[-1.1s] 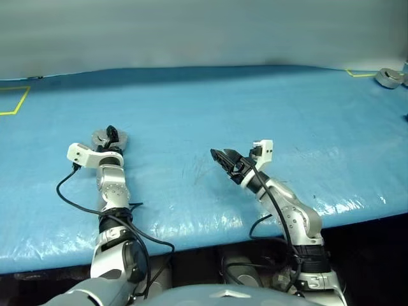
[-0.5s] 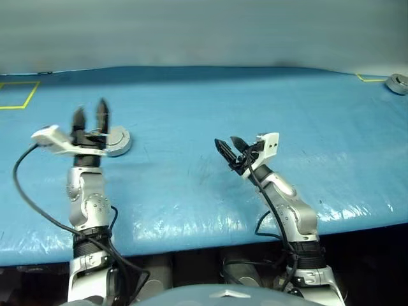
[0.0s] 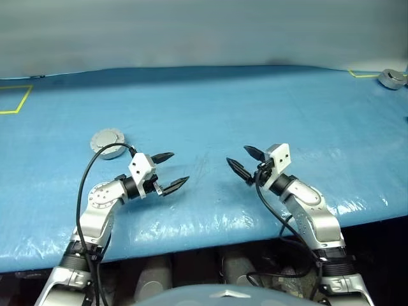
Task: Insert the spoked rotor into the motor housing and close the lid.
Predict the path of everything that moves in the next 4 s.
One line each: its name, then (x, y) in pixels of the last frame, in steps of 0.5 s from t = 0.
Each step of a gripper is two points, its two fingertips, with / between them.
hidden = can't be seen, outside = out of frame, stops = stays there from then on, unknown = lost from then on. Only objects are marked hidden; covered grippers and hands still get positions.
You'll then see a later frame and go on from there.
left gripper: (174, 154)/(189, 177) (178, 156)/(193, 179) (176, 155)/(192, 178) (174, 154)/(191, 177) (171, 154)/(188, 175) (171, 151)/(188, 172) (172, 146)/(189, 167) (170, 144)/(188, 164) (166, 145)/(185, 165)
right gripper: (226, 157)/(244, 146) (222, 163)/(241, 148) (223, 163)/(242, 147) (223, 162)/(242, 147) (220, 163)/(239, 148) (220, 164)/(239, 148) (221, 163)/(240, 148) (221, 161)/(240, 146) (219, 157)/(239, 142)

